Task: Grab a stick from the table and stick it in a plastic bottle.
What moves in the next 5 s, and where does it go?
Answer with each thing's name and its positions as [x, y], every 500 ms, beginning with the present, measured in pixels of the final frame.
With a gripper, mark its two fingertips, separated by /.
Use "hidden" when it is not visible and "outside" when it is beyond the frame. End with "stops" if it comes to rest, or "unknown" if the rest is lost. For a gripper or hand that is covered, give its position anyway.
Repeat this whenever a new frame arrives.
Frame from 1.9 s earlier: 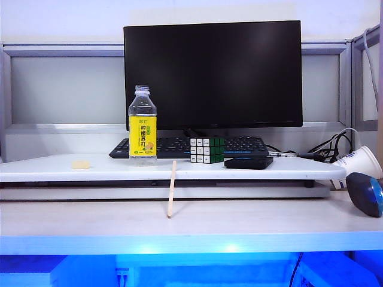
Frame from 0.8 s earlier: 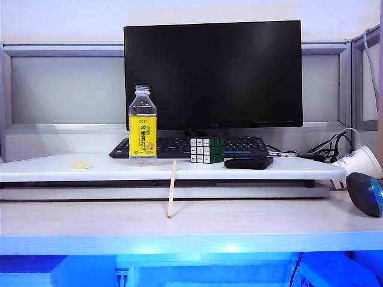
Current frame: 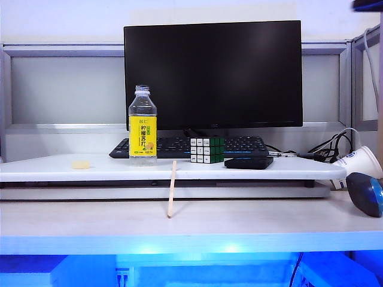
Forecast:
thin wooden stick: [172, 189] [172, 189] [172, 189] [172, 189] [172, 189] [172, 189] [172, 188] [171, 147] [165, 86] [170, 70] [166, 57]
robot's right gripper: outside [278, 52]/[282, 59] [216, 94]/[241, 139] [173, 156]/[197, 189] [165, 171]/[187, 200] [160, 179]/[178, 203] [172, 189]/[175, 193] [170, 155]/[172, 157] [164, 82]/[165, 83] [168, 65]/[169, 66] [165, 54]/[167, 54]

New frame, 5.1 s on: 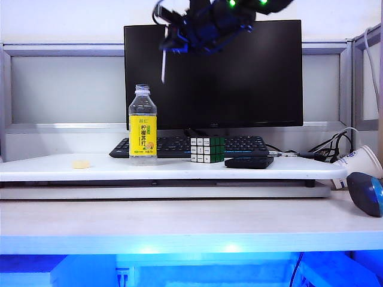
thin wooden stick: [165, 54] [151, 58] [145, 61] [145, 63] [144, 63] [144, 68] [142, 131] [142, 135] stops
robot's right gripper: [163, 46]/[164, 46] [148, 42]/[149, 43] [144, 45]/[146, 45] [143, 50]/[145, 50] [141, 52]/[143, 52] [139, 53]/[145, 55] [148, 47]/[149, 47] [171, 30]/[173, 31] [177, 19]/[178, 19] [231, 5]/[232, 6] [258, 25]/[260, 26]

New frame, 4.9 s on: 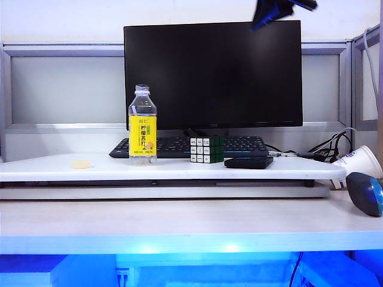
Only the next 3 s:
robot's left gripper: [5, 129]/[5, 129] [5, 129]/[5, 129] outside outside outside stops
robot's right gripper: [254, 24]/[255, 24] [287, 23]/[289, 24] [342, 19]/[344, 19] outside outside outside outside

